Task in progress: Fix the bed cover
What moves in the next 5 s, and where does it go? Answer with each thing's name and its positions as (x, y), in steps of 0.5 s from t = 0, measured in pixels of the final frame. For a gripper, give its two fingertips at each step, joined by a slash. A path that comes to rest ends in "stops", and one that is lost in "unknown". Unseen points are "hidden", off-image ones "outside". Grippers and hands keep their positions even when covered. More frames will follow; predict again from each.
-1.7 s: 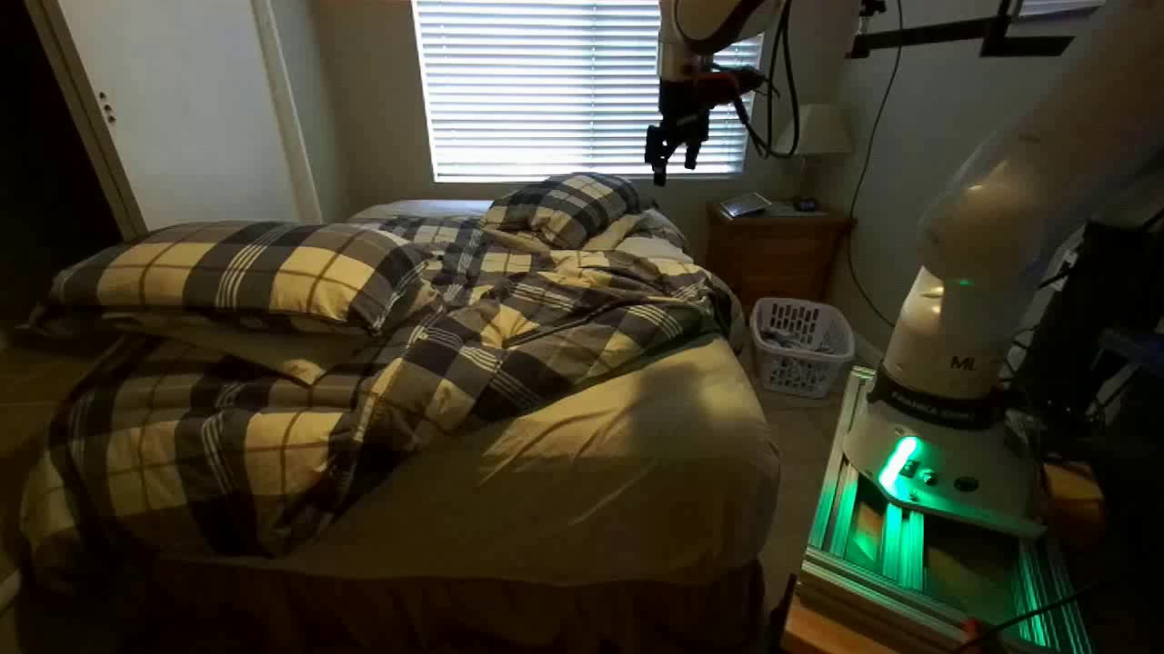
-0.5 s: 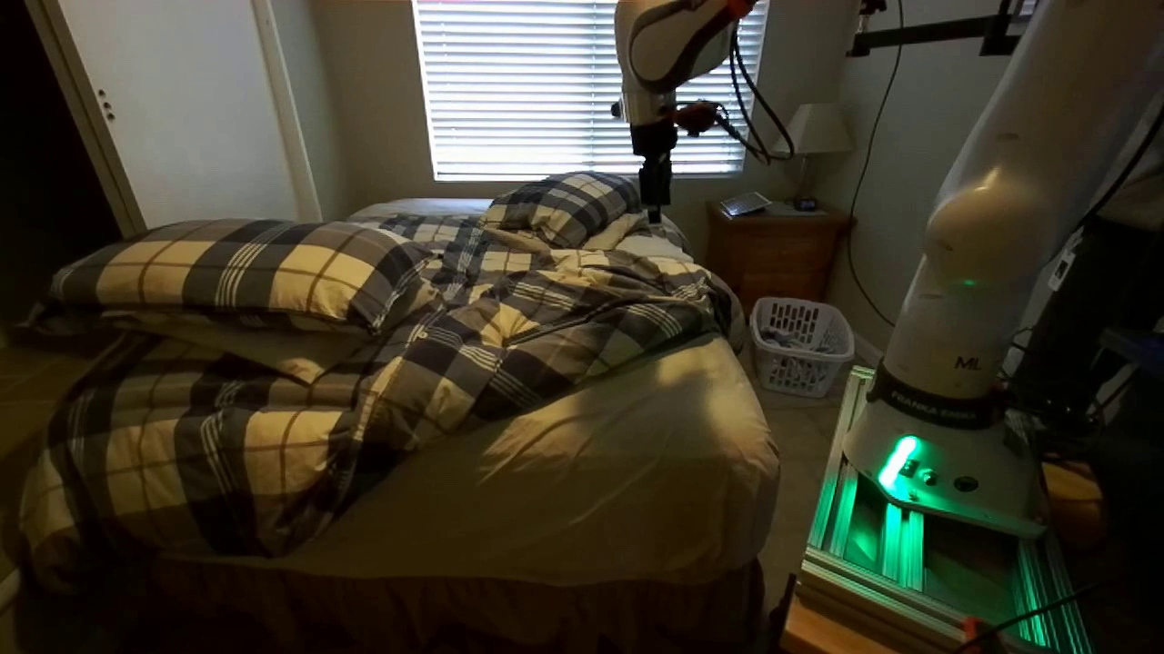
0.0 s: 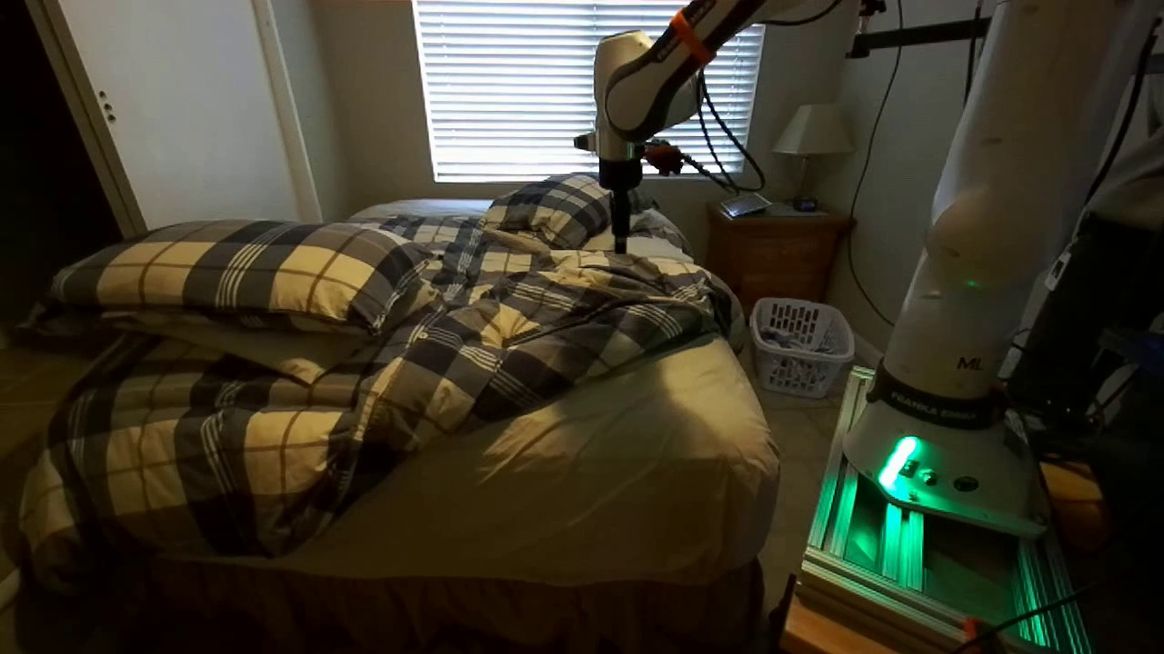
gripper: (619, 233)/(622, 251) (601, 240)/(606, 259) (601, 240)/(606, 258) (601, 240)/(606, 258) (597, 240)/(603, 259) (578, 258)/(590, 276) (558, 280)/(574, 297) (545, 303)/(560, 320) (539, 317)/(553, 334) (538, 328)/(549, 340) (541, 332)/(550, 342)

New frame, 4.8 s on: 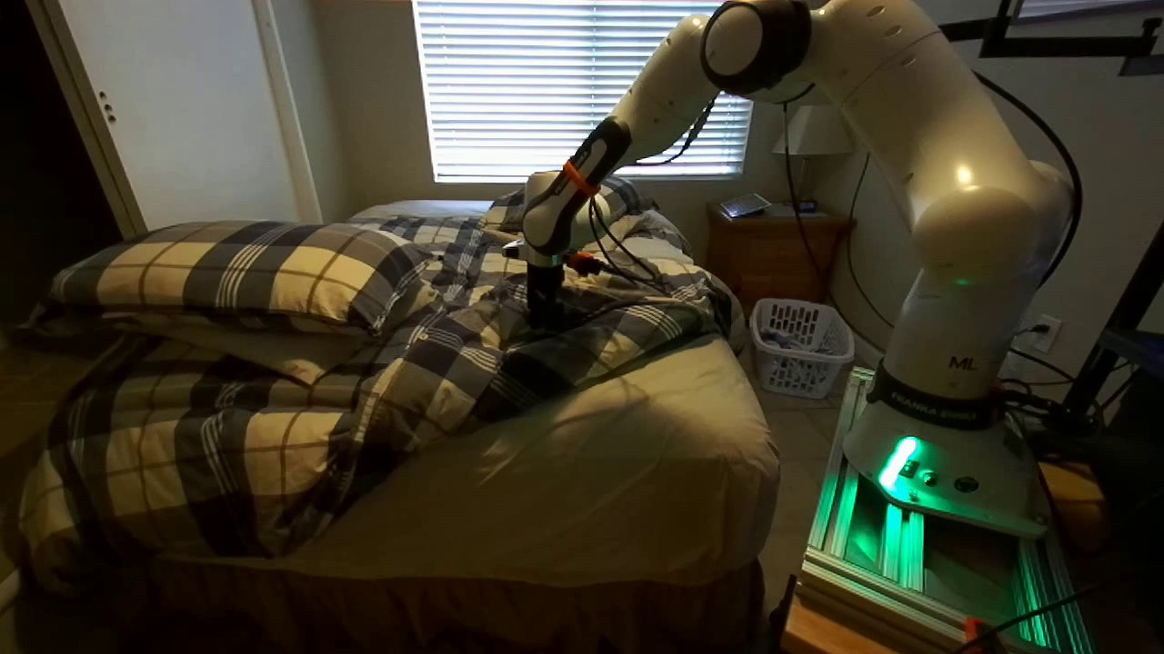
black remote control: (551, 332) (555, 329) (559, 326) (568, 324) (597, 336) (622, 354) (636, 361) (640, 364) (642, 376) stops
gripper: (539, 328)/(551, 341) (542, 333)/(551, 342) (545, 326)/(554, 335) (563, 318)/(572, 327) (593, 329)/(604, 337) (620, 350)/(631, 357) (638, 354)/(648, 361) (640, 354)/(649, 361) (634, 348)/(648, 360) (631, 320)/(643, 331) (629, 247)/(630, 261)

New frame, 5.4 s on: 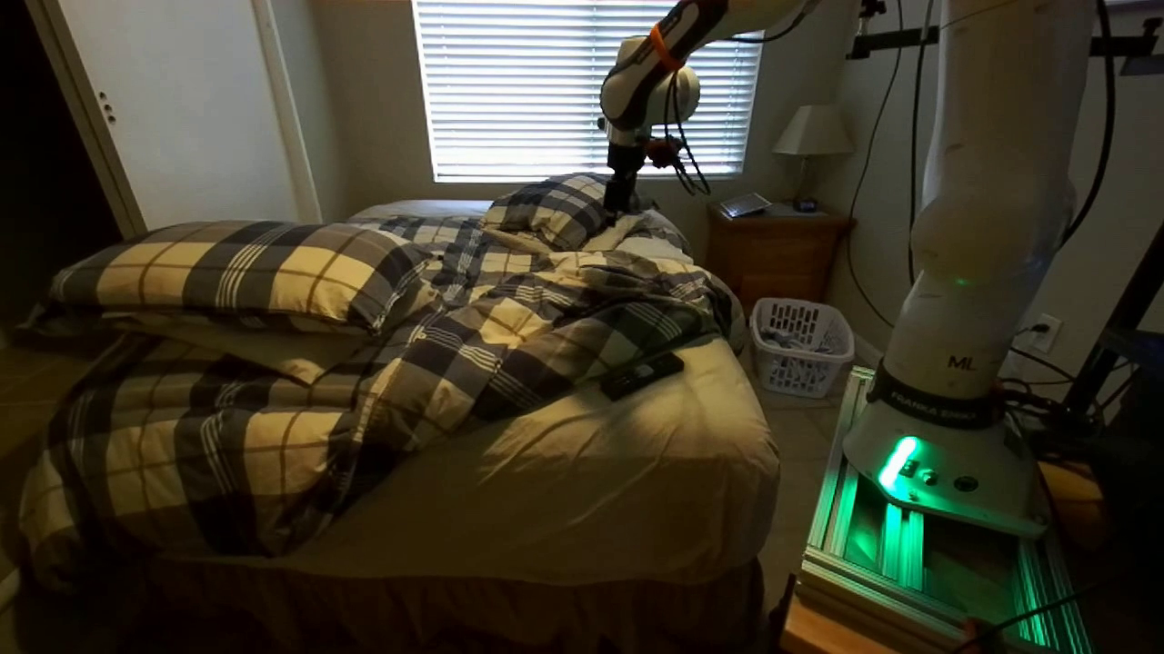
gripper: (624, 211)/(612, 225) (622, 210)/(610, 224) (625, 205)/(607, 219) (616, 213)/(593, 222) (606, 229)/(584, 238) (597, 247)/(575, 256) (596, 264)/(579, 270) (590, 269)/(585, 271) (597, 261)/(596, 261) (622, 258)/(621, 258) (663, 262)/(662, 262)

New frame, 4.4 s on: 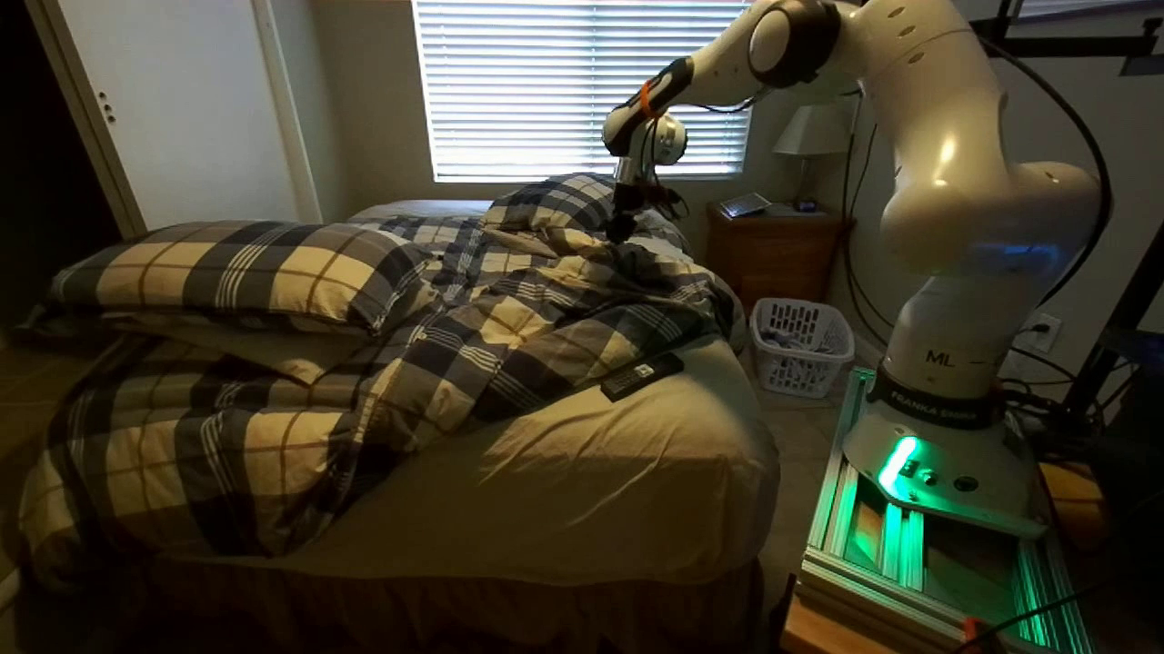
plaid bed cover: (375, 363) (385, 365) (395, 367) (408, 375) (424, 387) (434, 392) (441, 397) stops
gripper: (615, 256)/(615, 256) (652, 263)/(652, 263) (713, 261)/(713, 261) (765, 262)/(765, 262) (799, 277)/(799, 277) (834, 287)/(834, 287) (857, 265)/(862, 261) (834, 237)/(838, 233) (743, 218)/(731, 220) (719, 209)/(697, 212) (720, 210)/(694, 212)

